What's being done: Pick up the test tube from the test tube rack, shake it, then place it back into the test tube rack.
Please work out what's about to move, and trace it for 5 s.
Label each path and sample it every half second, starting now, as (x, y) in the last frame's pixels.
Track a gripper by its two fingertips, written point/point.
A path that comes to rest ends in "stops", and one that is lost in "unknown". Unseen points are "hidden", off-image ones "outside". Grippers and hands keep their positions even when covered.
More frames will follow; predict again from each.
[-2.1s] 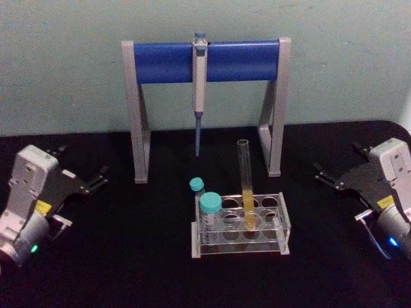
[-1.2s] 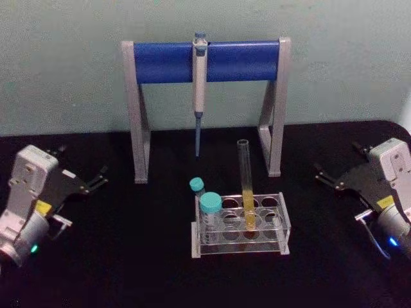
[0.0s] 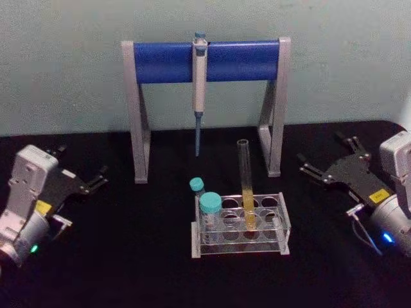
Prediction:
robot's right gripper: (302, 155)/(338, 134) (267, 162)/(299, 137) (247, 169)/(276, 143) (235, 170)/(263, 145) (233, 168)/(260, 145) (232, 170)/(259, 148) (232, 170)/(259, 148) (232, 170)/(259, 148) (236, 166)/(254, 151) (243, 161)/(250, 156) (243, 161)/(250, 156)

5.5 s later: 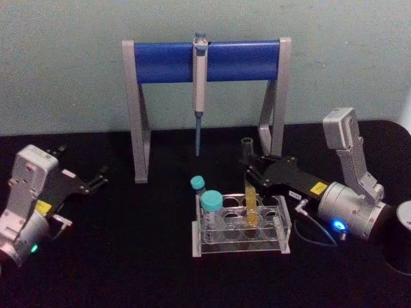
glass test tube with yellow liquid: (250, 185) (261, 162) (273, 138) (265, 147) (258, 157) (267, 161) (301, 157) (291, 135) (262, 142) (274, 160) (299, 154)
robot's right gripper: (243, 161)/(250, 155) (248, 142)/(254, 136) (269, 117)/(277, 111) (270, 118)/(278, 112) (250, 128)/(257, 121) (259, 151)/(264, 142) (296, 137)/(304, 130) (288, 114)/(297, 108) (260, 119)/(266, 113) (269, 141)/(275, 134) (297, 132)/(304, 126)

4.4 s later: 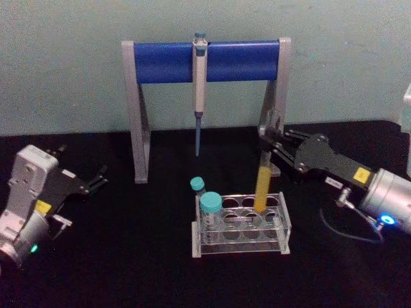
glass test tube with yellow liquid: (266, 161) (302, 158) (290, 139) (261, 145) (276, 162) (294, 147) (278, 142) (280, 147) (272, 153) (261, 158) (250, 163)
robot's right gripper: (264, 136)/(270, 130) (296, 136)/(303, 129) (284, 118)/(292, 112) (253, 119)/(260, 113) (277, 142)/(283, 135) (294, 130)/(301, 124) (273, 117)/(280, 111) (276, 128)/(282, 122) (266, 125)/(273, 118) (249, 134)/(256, 127) (246, 141)/(252, 135)

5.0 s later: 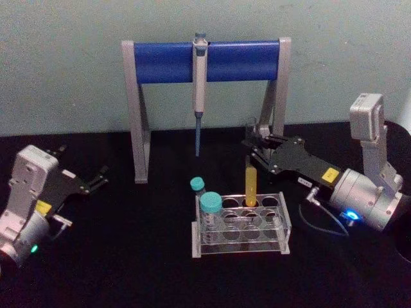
glass test tube with yellow liquid: (250, 163) (249, 171) (247, 179) (246, 185) (246, 189) stops
robot's right gripper: (246, 141)/(252, 135) (243, 151)/(249, 144) (241, 157)/(247, 151) (239, 163)/(245, 157) (237, 167)/(243, 161) (238, 167)/(244, 161) (238, 167)/(244, 161) (238, 167)/(244, 161) (232, 172)/(247, 155) (228, 177)/(252, 151) (230, 173)/(255, 147)

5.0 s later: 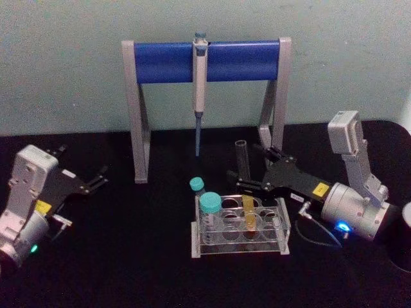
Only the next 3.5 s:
robot's right gripper: (230, 173)/(255, 147) (250, 139)/(283, 114) (288, 148)/(325, 133) (293, 170)/(329, 159) stops

